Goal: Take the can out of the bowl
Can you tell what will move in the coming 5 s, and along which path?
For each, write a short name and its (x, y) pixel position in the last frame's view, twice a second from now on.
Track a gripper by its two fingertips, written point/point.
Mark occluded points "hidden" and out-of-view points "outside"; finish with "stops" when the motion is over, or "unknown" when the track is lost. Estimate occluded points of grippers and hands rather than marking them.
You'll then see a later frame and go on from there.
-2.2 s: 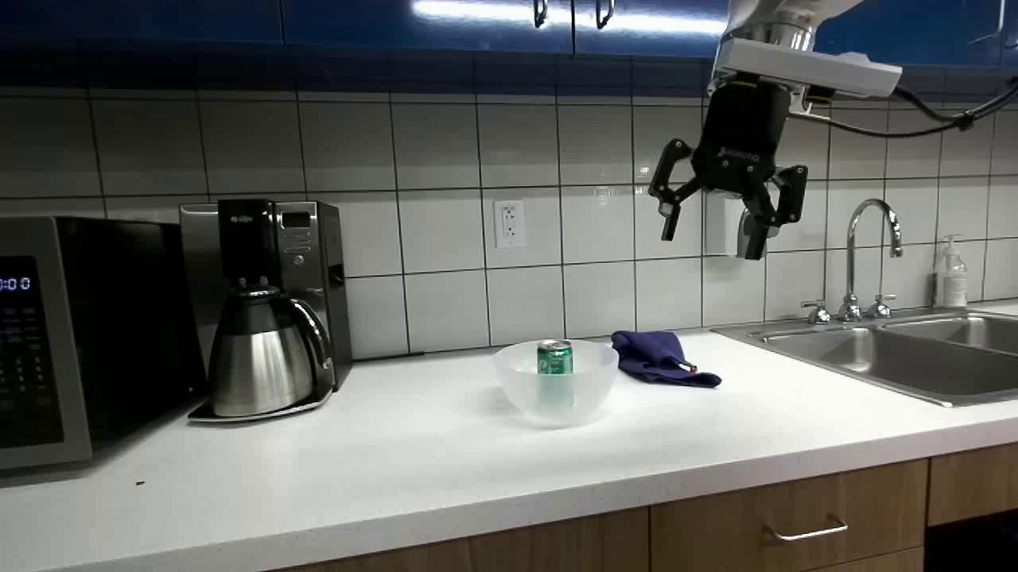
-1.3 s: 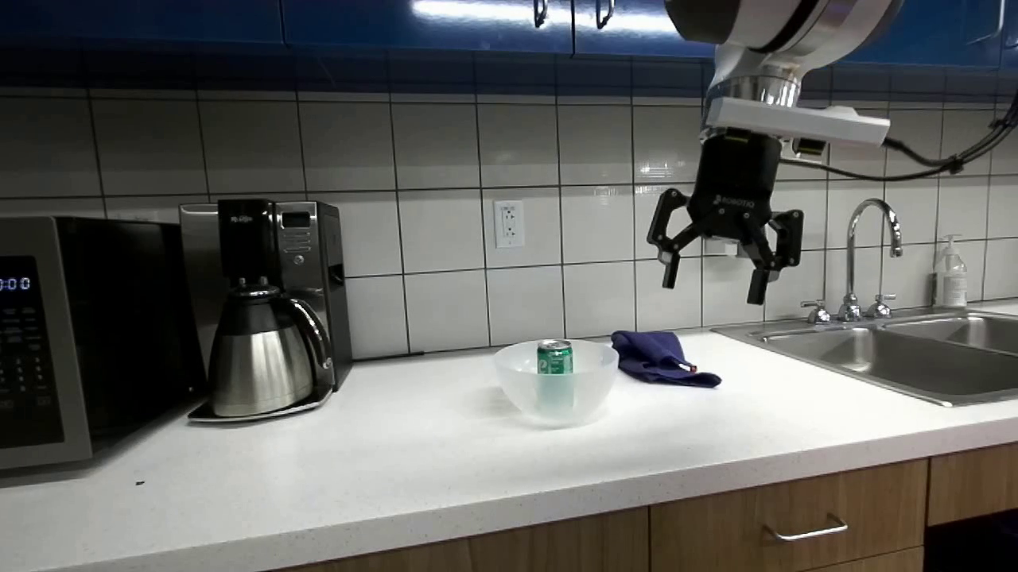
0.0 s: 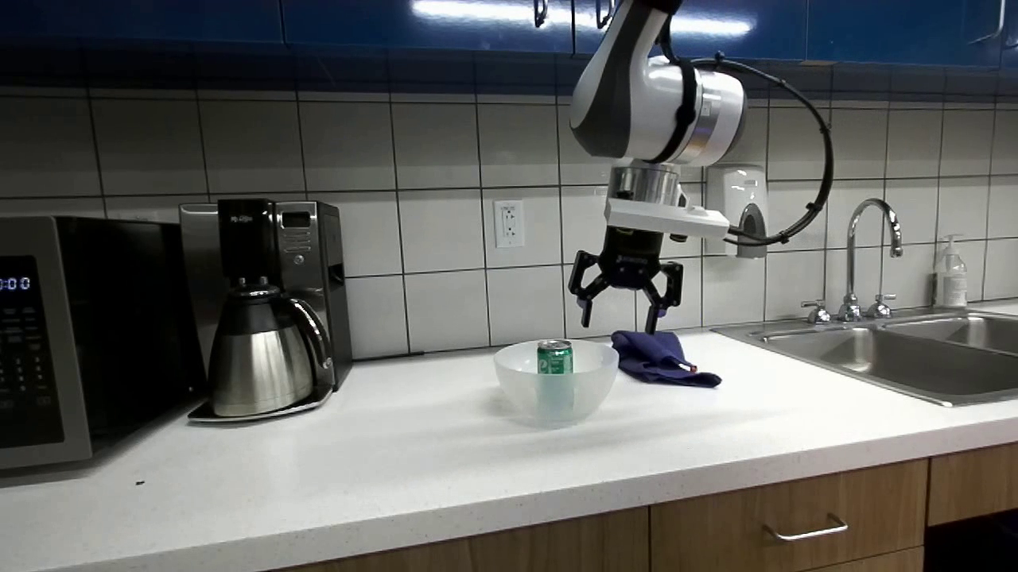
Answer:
gripper: (647, 332)/(588, 327) (610, 336)/(556, 334) (588, 339)/(536, 340) (580, 355)/(529, 357) (577, 366)/(526, 370) (579, 371)/(529, 377) (575, 370)/(526, 376) (580, 371)/(532, 378) (579, 372)/(531, 379) stops

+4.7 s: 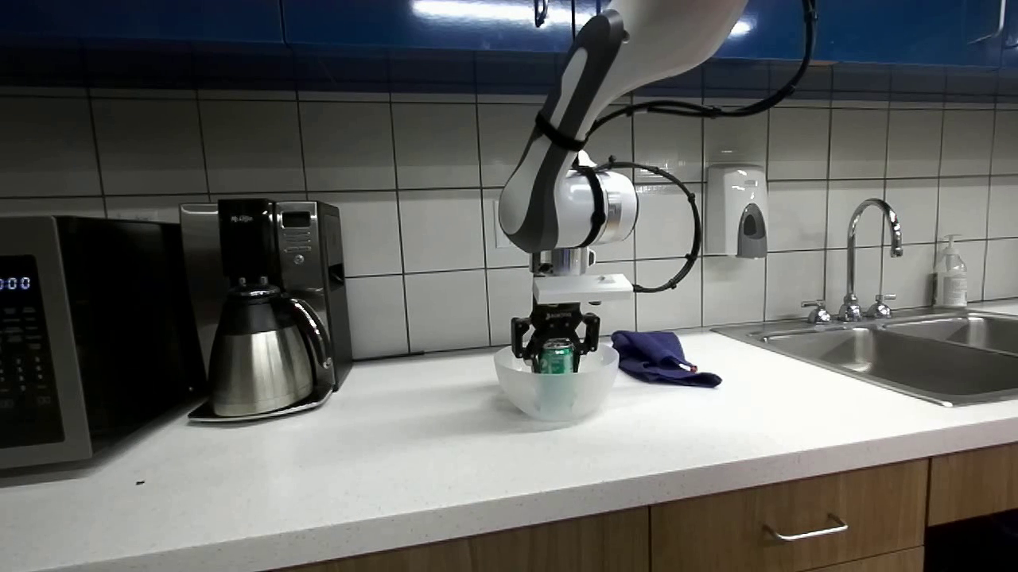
green soda can: (557, 373) (557, 364) (565, 329) (586, 293) (632, 289) (685, 300) (719, 321) (744, 357) (745, 381) (740, 388) (736, 389)
gripper: (572, 375)/(537, 380) (572, 368)/(539, 372) (578, 332)/(546, 335) (599, 292)/(566, 295) (642, 290)/(608, 296) (704, 301)/(667, 309) (739, 322)/(697, 331) (766, 357)/(721, 364) (764, 386)/(720, 389) (765, 383)/(709, 387) (752, 369)/(692, 376)

